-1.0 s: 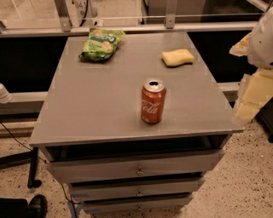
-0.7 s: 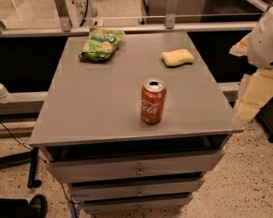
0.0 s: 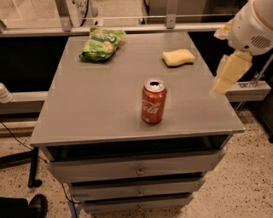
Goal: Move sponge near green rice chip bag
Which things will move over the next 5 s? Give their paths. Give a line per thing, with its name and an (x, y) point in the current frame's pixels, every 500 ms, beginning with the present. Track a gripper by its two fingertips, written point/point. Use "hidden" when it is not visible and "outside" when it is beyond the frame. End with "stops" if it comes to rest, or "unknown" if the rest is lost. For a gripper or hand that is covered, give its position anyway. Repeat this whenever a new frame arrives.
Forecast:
yellow sponge: (178, 57) (178, 57) (178, 57) (178, 57) (178, 57) (178, 57) (177, 57) (172, 49) (168, 37) (166, 37) (161, 37)
robot gripper: (213, 94)/(215, 35) (199, 85)/(204, 40) (184, 76)/(194, 45) (174, 70)/(186, 48) (172, 69)/(182, 50) (170, 69)/(178, 51) (169, 65)/(171, 52) (166, 58)/(168, 46) (163, 45)/(165, 33) (162, 45)/(163, 33) (156, 46)/(157, 34)

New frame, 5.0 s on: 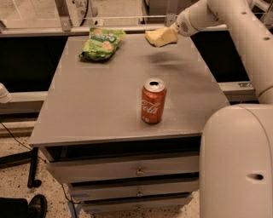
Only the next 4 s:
yellow sponge: (161, 37) (153, 38) (145, 39) (138, 39) (133, 40) (133, 39) (135, 43) (134, 48) (134, 48)
robot gripper: (156, 46)/(157, 34) (148, 46)/(149, 35) (140, 47)/(141, 36) (134, 48)/(134, 36) (129, 49)/(129, 37) (129, 48)/(128, 36) (128, 51)/(128, 36) (130, 51)/(137, 36) (139, 48)/(150, 34)

